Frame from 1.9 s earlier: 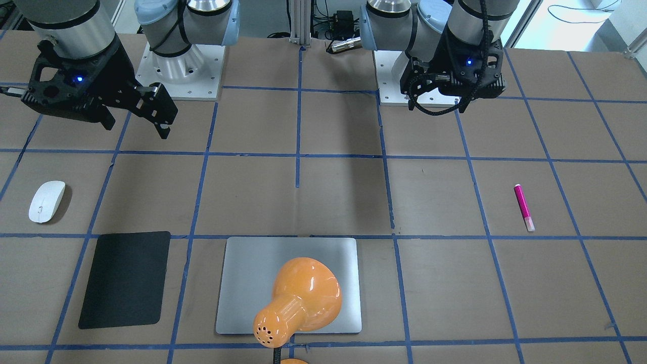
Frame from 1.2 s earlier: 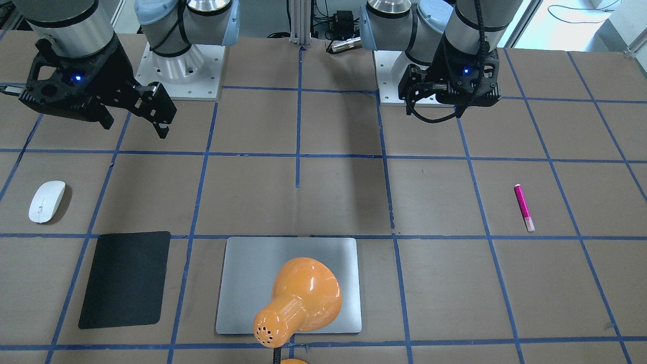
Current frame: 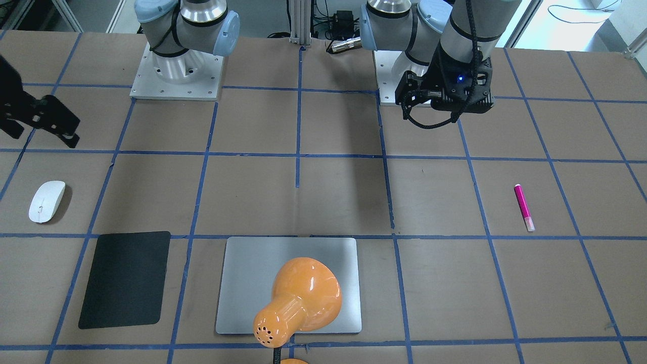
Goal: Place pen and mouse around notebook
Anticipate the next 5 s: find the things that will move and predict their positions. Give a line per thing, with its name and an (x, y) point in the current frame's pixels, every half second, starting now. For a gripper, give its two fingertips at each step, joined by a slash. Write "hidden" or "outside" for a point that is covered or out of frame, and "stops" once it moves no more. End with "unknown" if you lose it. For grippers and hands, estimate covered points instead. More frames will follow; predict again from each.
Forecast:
white computer mouse: (47, 201) (47, 201) (47, 201) (47, 201) (47, 201) (45, 201) (44, 201) (40, 205) (32, 215) (55, 235) (90, 259)
robot's left gripper: (450, 120)/(406, 117) (448, 121)/(406, 118) (492, 138)/(450, 137) (527, 144)/(490, 147) (542, 158)/(509, 162) (544, 177)/(511, 179) (545, 192)/(512, 192) (546, 200)/(513, 200) (541, 206)/(513, 206) (535, 208)/(515, 208) (530, 208)/(521, 208)
robot's right gripper: (75, 143)/(24, 135) (21, 151)/outside (26, 171)/outside (43, 193)/(3, 190) (56, 200)/(18, 197) (61, 202)/(25, 199) (62, 202)/(28, 200) (57, 203)/(34, 202) (49, 211)/(23, 210) (60, 247)/(31, 250) (113, 280)/(85, 281)

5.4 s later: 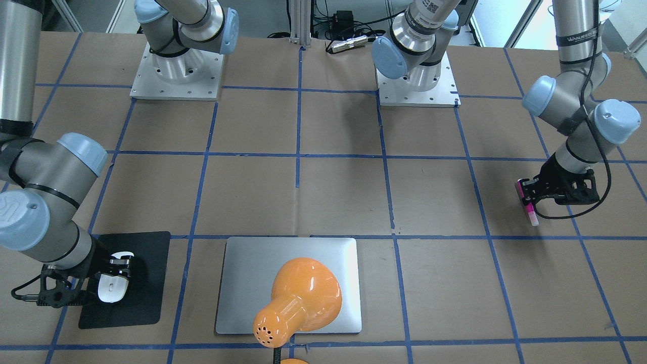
pink pen: (528, 203) (536, 200) (492, 201) (442, 204) (393, 206) (352, 197) (332, 193) (320, 195) (308, 200) (298, 205) (297, 208)
robot's left gripper: (529, 203)/(524, 204) (538, 199)/(533, 200) (514, 206)/(510, 209) (458, 213)/(455, 216) (395, 207)/(392, 211) (352, 196)/(350, 200) (335, 191)/(334, 195) (314, 196)/(313, 201) (302, 200)/(301, 205) (300, 203)/(299, 207) (306, 194)/(296, 215)
robot's right gripper: (132, 276)/(105, 277) (136, 274)/(110, 275) (138, 272)/(98, 273) (121, 245)/(76, 245) (95, 187)/(43, 186) (117, 144)/(63, 140) (177, 137)/(125, 129) (184, 132)/(134, 124) stops

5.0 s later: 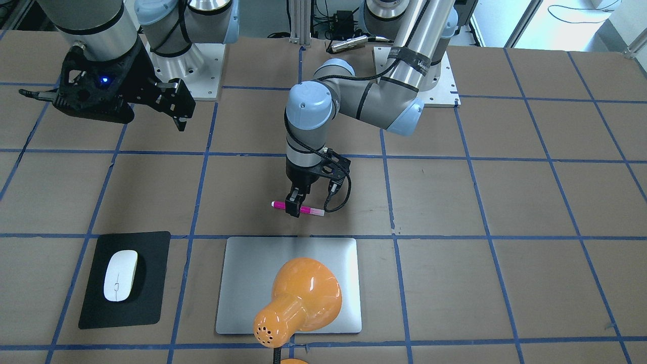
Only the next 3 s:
robot's left gripper: (305, 195)/(296, 214) (330, 191)/(308, 214) (374, 192)/(344, 208) (421, 179)/(384, 190) (457, 152)/(416, 159) (463, 129)/(419, 128) (469, 120)/(425, 118)

